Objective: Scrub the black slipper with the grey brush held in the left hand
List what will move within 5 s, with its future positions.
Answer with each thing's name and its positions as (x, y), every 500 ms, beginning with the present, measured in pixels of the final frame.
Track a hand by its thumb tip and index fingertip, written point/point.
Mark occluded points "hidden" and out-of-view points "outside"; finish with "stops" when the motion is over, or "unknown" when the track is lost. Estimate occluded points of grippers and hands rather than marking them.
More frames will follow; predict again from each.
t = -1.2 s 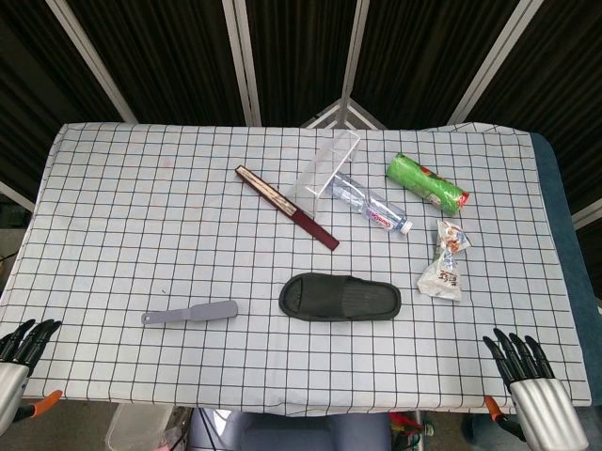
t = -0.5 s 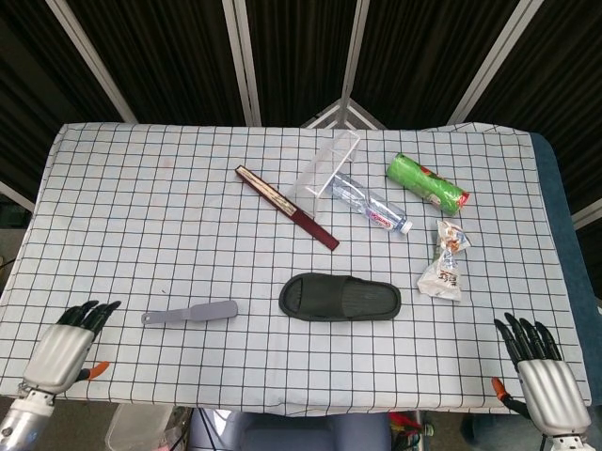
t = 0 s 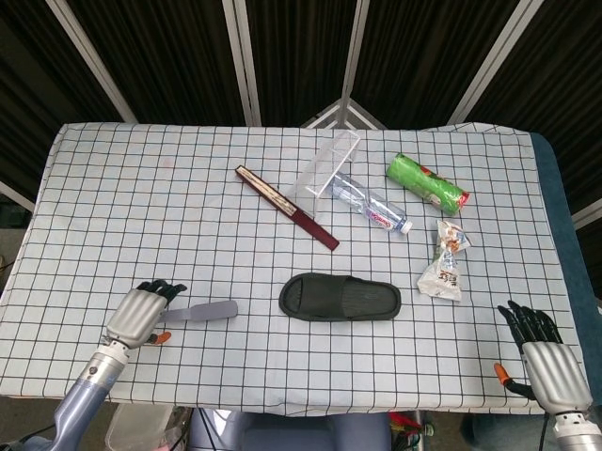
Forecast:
grey brush: (191, 313) (191, 313) (191, 312) (193, 316) (207, 303) (225, 289) (251, 276) (276, 278) (288, 289) (294, 294) (284, 293)
left robot hand: (170, 334)/(186, 288) (206, 322)/(219, 290) (218, 323)/(229, 301) (221, 327)/(230, 305) (236, 314)/(245, 293) (256, 299)/(264, 278) (281, 287)/(289, 266) (306, 289)/(314, 268) (317, 299)/(325, 277) (324, 303)/(331, 280) (314, 302)/(322, 280)
right robot hand: (497, 364)/(499, 306) (501, 366)/(503, 308) (510, 367)/(515, 309) (511, 367)/(516, 309) (484, 360)/(481, 305) (448, 350)/(436, 302) (405, 345)/(387, 306) (383, 355)/(362, 321) (373, 359)/(350, 325) (369, 361)/(347, 328) (367, 364)/(345, 330)

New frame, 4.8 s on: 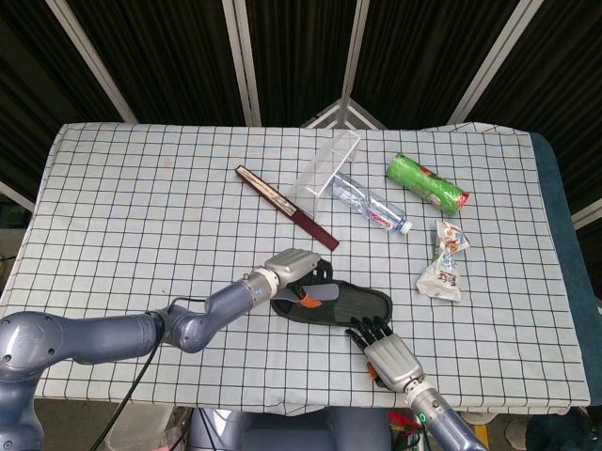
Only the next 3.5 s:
grey brush: (292, 293) (274, 294) (294, 292) (278, 297) (250, 299) (224, 294) (191, 307) (189, 311)
left robot hand: (321, 303)/(329, 281) (303, 302)/(312, 279) (324, 302)/(333, 278) (309, 305)/(317, 283) (279, 309)/(289, 285) (253, 303)/(261, 278) (220, 320)/(230, 296) (207, 332)/(233, 296)
right robot hand: (368, 364)/(345, 330) (366, 364)/(344, 331) (365, 365)/(343, 332) (365, 363)/(342, 331) (369, 368)/(346, 335) (387, 356)/(365, 317) (456, 330)/(449, 284) (474, 320)/(469, 274)

